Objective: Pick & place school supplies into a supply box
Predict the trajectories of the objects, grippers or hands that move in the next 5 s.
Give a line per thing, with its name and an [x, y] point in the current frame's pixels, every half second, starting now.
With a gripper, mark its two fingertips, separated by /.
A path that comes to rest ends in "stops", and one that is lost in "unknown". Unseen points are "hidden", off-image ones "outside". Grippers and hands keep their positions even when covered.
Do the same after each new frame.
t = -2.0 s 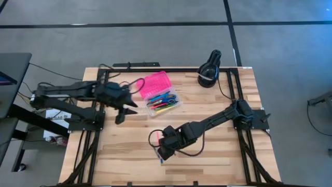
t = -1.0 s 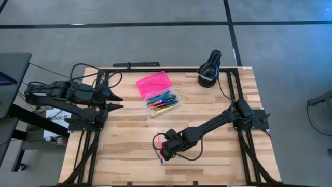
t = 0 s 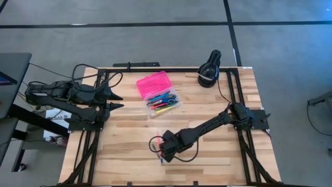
robot's left gripper: [123, 99]/[124, 105] [124, 99]/[125, 104] [128, 100]/[130, 105] [135, 105]/[137, 110] [140, 108]/[142, 113] [141, 109]/[143, 114] [140, 111]/[142, 116] [140, 110]/[142, 115] [140, 111]/[142, 116] [142, 116]/[144, 121] [140, 120]/[142, 125]
robot's right gripper: [171, 149]/[173, 146] [184, 145]/[185, 140] [185, 141]/[186, 137] [188, 144]/[188, 140] [193, 158]/[192, 153] [192, 162]/[191, 158] [192, 160]/[191, 155] [185, 148]/[185, 143] [186, 145]/[185, 141] stops

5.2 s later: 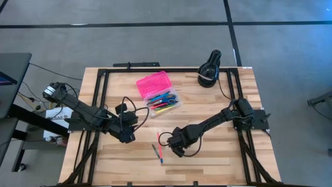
robot's left gripper: [136, 119]/[138, 125] [135, 119]/[136, 124] [133, 116]/[134, 121] [125, 106]/[127, 111] [128, 109]/[131, 113] [130, 108]/[133, 112] [131, 111]/[133, 115] [137, 123]/[137, 129] [143, 132]/[141, 137] [148, 136]/[145, 141] [154, 144]/[151, 148]
robot's right gripper: [185, 144]/[185, 143] [182, 143]/[182, 143] [173, 135]/[173, 135] [164, 113]/[164, 113] [166, 99]/[166, 98] [163, 98]/[163, 97] [164, 100]/[165, 97] [167, 112]/[168, 109] [172, 121]/[175, 118] [187, 122]/[190, 120] [194, 124]/[198, 122]

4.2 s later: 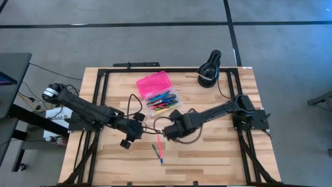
pink pencil with blue eraser: [160, 148] [160, 148] [160, 148] [160, 148] [161, 147] [163, 147] [170, 145] [173, 144] [175, 142] stops
dark green crayon: [156, 151] [156, 151] [156, 151] [156, 151] [156, 151] [156, 150] [156, 149] [154, 147] [153, 146] [151, 138] [149, 127]
robot's left gripper: [144, 132]/[142, 137] [151, 140]/[148, 144] [155, 146]/[152, 150] [157, 147]/[154, 151] [157, 147]/[154, 152] [154, 148]/[153, 150] [151, 148]/[151, 149] [152, 146]/[152, 147] [151, 146]/[151, 146] [145, 138]/[145, 139] [145, 130]/[145, 130]
robot's right gripper: [178, 123]/[181, 120] [191, 121]/[194, 119] [196, 126]/[200, 124] [199, 131]/[202, 129] [198, 130]/[202, 128] [198, 129]/[202, 127] [198, 129]/[202, 127] [198, 127]/[202, 125] [197, 124]/[200, 122] [195, 123]/[198, 121] [194, 122]/[197, 120]

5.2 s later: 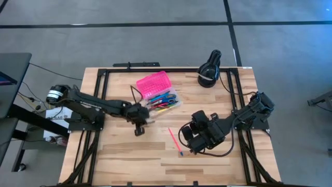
dark green crayon: [148, 123] [152, 114] [156, 105] [157, 102] stops
robot's left gripper: [147, 124]/[147, 124] [152, 103]/[152, 103] [154, 101]/[154, 103] [155, 104]/[156, 109] [139, 101]/[139, 105] [123, 95]/[124, 99] stops
robot's right gripper: [192, 122]/[196, 120] [187, 125]/[191, 123] [186, 126]/[189, 124] [174, 133]/[177, 131] [174, 144]/[177, 141] [175, 149]/[180, 145] [178, 156]/[183, 152] [179, 155]/[183, 152] [180, 155]/[183, 153] [182, 154]/[183, 154] [182, 153]/[183, 153]

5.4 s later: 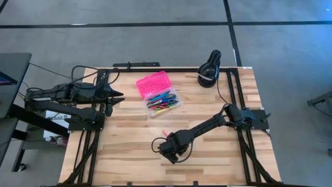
pink pencil with blue eraser: [173, 142] [172, 135] [169, 125] [166, 114] [163, 103] stops
robot's left gripper: [124, 95]/[125, 98] [124, 94]/[125, 98] [124, 96]/[125, 99] [123, 94]/[125, 97] [123, 93]/[125, 95] [123, 93]/[124, 96] [123, 93]/[125, 96] [123, 93]/[124, 96] [123, 93]/[124, 96] [122, 92]/[124, 95] [126, 87]/[127, 92]
robot's right gripper: [181, 151]/[181, 150] [181, 143]/[181, 143] [183, 116]/[183, 116] [175, 98]/[175, 98] [170, 97]/[170, 96] [171, 96]/[171, 96] [174, 98]/[174, 97] [174, 99]/[173, 99] [172, 101]/[172, 97] [159, 97]/[159, 93] [158, 89]/[159, 84]

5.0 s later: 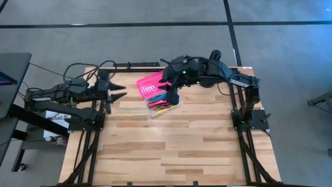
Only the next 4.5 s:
robot's left gripper: [126, 87]/[127, 92] [114, 90]/[114, 95] [115, 92]/[115, 97] [111, 94]/[110, 99] [115, 100]/[115, 105] [121, 92]/[121, 95] [139, 95]/[140, 98] [152, 88]/[152, 92] [142, 64]/[143, 67] [144, 69]/[146, 70]
robot's right gripper: [158, 89]/[159, 84] [164, 91]/[164, 85] [180, 93]/[180, 88] [193, 96]/[193, 92] [202, 97]/[202, 93] [193, 95]/[193, 91] [177, 93]/[178, 90] [173, 97]/[175, 94] [167, 96]/[169, 94] [161, 100]/[164, 98]

